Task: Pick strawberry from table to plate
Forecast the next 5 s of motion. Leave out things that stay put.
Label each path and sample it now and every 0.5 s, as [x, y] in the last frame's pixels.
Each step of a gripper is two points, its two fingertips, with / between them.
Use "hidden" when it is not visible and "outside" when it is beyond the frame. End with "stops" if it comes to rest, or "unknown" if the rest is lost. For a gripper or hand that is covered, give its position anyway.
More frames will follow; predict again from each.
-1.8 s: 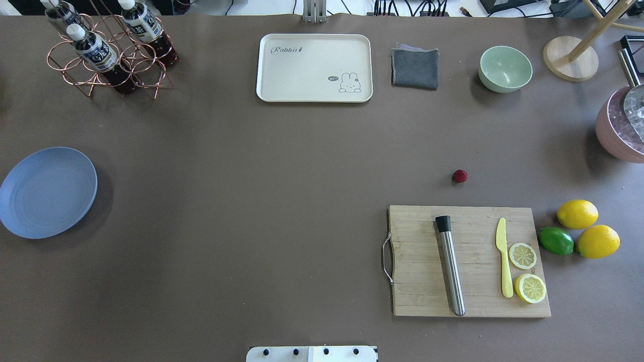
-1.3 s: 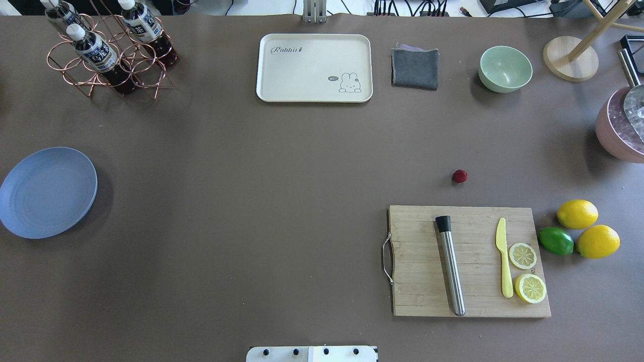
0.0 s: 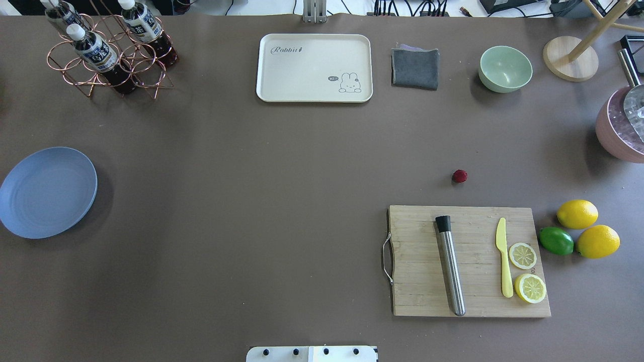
blue plate: [47, 192] [47, 192] [47, 192] [47, 192] [47, 192] [47, 192] [47, 192] [47, 192] [58, 187] [94, 168] [175, 156]
robot's left gripper: outside outside outside outside outside outside/[13, 174] outside/[26, 178] [7, 178]/[24, 180] [17, 178]/[19, 178] [41, 166]/[43, 166] [129, 153]/[130, 153]
robot's right gripper: outside outside outside outside outside outside outside outside outside [637, 128]/outside [590, 123]/[626, 119]

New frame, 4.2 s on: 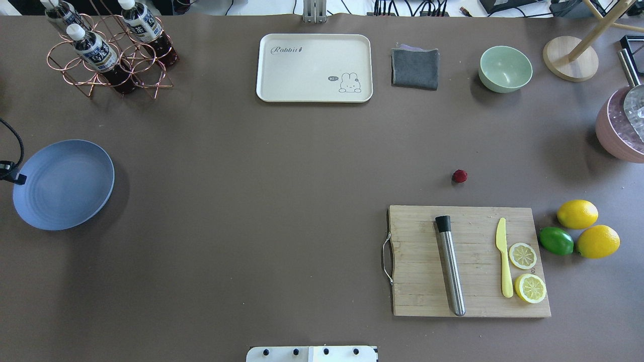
blue plate: [63, 185] [117, 155] [224, 161] [297, 202] [314, 214] [323, 222] stops
red strawberry: [460, 176] [460, 176] [460, 176] [460, 176] [460, 176] [460, 176] [460, 176] [460, 176] [436, 170] [404, 162] [372, 185]
robot's left gripper: [24, 177]/[26, 178] [67, 153]/[69, 153] [179, 167]/[180, 166] [252, 205]/[254, 205] [271, 221]/[273, 221] [273, 224]/[277, 223] [255, 217]/[285, 212] [251, 212]/[283, 206] [250, 205]/[281, 199] [212, 173]/[243, 167] [148, 143]/[180, 142]
robot's right gripper: outside [618, 124]/outside [567, 126]/[604, 123] [506, 144]/[542, 143] [461, 166]/[496, 166] [444, 172]/[478, 171] [444, 173]/[472, 172] [449, 177]/[467, 176] [448, 173]/[460, 172] [398, 163]/[410, 164] [334, 202]/[347, 203]

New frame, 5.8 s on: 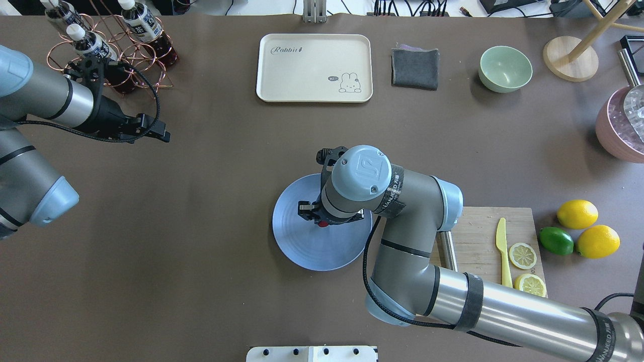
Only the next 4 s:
robot's left gripper: [136, 139]/[168, 138] [136, 139]/[168, 138] [127, 130]/[159, 129] [52, 93]/[88, 94] outside outside outside outside outside
robot's right gripper: [317, 220]/[330, 221] [316, 221]/[334, 222] [324, 196]/[361, 200] [442, 132]/[479, 135] [609, 108]/outside outside outside stops

